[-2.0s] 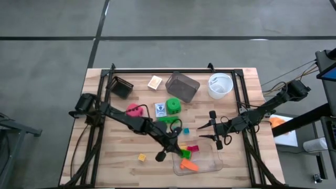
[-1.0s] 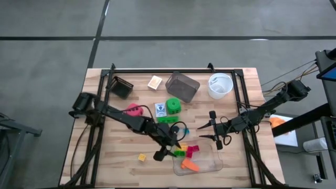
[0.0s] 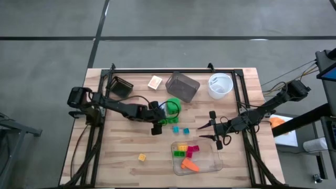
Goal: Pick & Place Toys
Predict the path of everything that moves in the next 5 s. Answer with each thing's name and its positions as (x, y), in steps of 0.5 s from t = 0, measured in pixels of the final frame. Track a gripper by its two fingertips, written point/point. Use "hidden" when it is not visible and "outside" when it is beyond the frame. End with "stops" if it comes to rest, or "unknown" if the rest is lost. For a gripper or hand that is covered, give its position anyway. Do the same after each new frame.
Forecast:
long green block: (168, 120) (168, 120) (170, 122) (175, 127) (180, 132) (185, 148) (187, 152) (186, 160) (185, 163) stops
long pink block: (189, 152) (189, 152) (189, 152) (189, 152) (189, 152) (189, 152) (189, 152) (192, 154) (195, 156) stops
robot's left gripper: (163, 115)/(164, 123) (161, 116)/(162, 123) (161, 120)/(161, 122) (163, 121)/(163, 123) (174, 130)/(174, 132) (179, 144)/(178, 147) (183, 148)/(182, 151) (183, 146)/(180, 155) (159, 148)/(156, 157) (147, 155)/(145, 164) (144, 153)/(142, 162)
robot's right gripper: (199, 135)/(198, 129) (199, 135)/(198, 129) (199, 135)/(198, 129) (199, 135)/(198, 129) (199, 135)/(198, 129) (201, 133)/(200, 126) (210, 128)/(209, 121) stops

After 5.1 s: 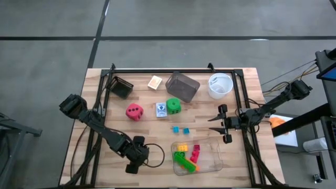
small yellow block: hidden hidden hidden hidden (167, 150) (175, 149) (178, 148) (179, 146) (180, 145) (182, 145) (186, 141)
robot's left gripper: (144, 153)/(142, 163) (144, 152)/(141, 164) (143, 153)/(142, 158) (148, 155)/(147, 160) (166, 151)/(164, 156) (178, 147)/(176, 152) (183, 148)/(179, 157) (183, 146)/(179, 157) (186, 142)/(182, 154) (186, 144)/(184, 149) (188, 138)/(185, 151)

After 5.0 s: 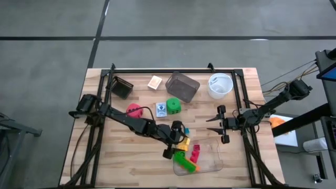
small yellow block: (186, 141) (193, 139) (194, 133) (191, 134) (187, 136) hidden (177, 122) stops
robot's left gripper: (188, 138)/(185, 151) (194, 136)/(191, 150) (194, 130)/(193, 145) (194, 134)/(192, 148) (194, 134)/(192, 148) (183, 125)/(182, 139) (168, 117)/(165, 129) (171, 119)/(166, 130) (172, 121)/(166, 131) (166, 127)/(162, 134) (167, 128)/(165, 132)
robot's right gripper: (206, 128)/(206, 122) (205, 128)/(205, 122) (203, 129)/(202, 123) (198, 134)/(197, 128) (190, 137)/(190, 131) (204, 134)/(203, 127) (212, 128)/(211, 122) (211, 130)/(209, 123) stops

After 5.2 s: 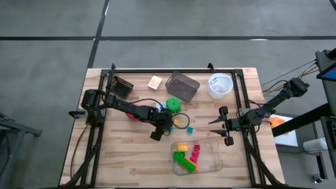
small blue block: (171, 129) hidden hidden (169, 122) (178, 137) (184, 145) (185, 145) (186, 146) (186, 145) (186, 143) (190, 138)
robot's left gripper: (169, 125)/(166, 131) (173, 126)/(169, 136) (170, 127)/(169, 132) (167, 121)/(166, 126) (179, 132)/(177, 138) (186, 145)/(184, 150) (187, 142)/(182, 154) (188, 143)/(183, 154) (188, 144)/(183, 154) (189, 132)/(186, 141) (189, 139)/(185, 147)

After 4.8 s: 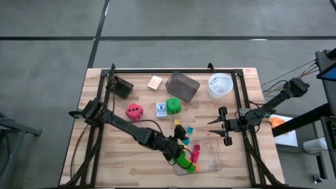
small blue block: (186, 141) (196, 134) (201, 131) (204, 129) (204, 129) hidden (204, 129) stops
robot's left gripper: (189, 138)/(184, 146) (189, 141)/(186, 147) (183, 128)/(181, 132) (172, 117)/(172, 122) (165, 114)/(165, 119) (165, 111)/(165, 122) (174, 115)/(173, 126) (178, 116)/(176, 127) (176, 119)/(175, 123) (175, 116)/(174, 120) (177, 128)/(176, 133)
robot's right gripper: (208, 130)/(208, 124) (208, 130)/(208, 124) (208, 131)/(207, 125) (205, 123)/(205, 118) (200, 121)/(200, 115) (191, 134)/(189, 123) (194, 138)/(191, 127) (205, 133)/(202, 122) (203, 135)/(201, 124) (204, 135)/(201, 124) (208, 132)/(205, 121)

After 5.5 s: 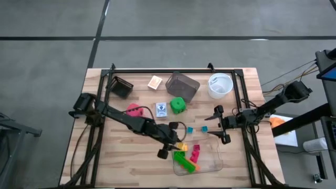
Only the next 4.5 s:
robot's left gripper: (182, 143)/(180, 148) (184, 142)/(178, 155) (182, 122)/(181, 132) (181, 114)/(181, 123) (167, 106)/(169, 114) stops
robot's right gripper: (207, 131)/(204, 120) (206, 132)/(204, 121) (205, 132)/(203, 121) (199, 129)/(199, 119) (198, 126)/(197, 117) (195, 129)/(193, 120) (190, 128)/(189, 119) (192, 123)/(191, 114) (193, 124)/(192, 116) (194, 122)/(194, 121)

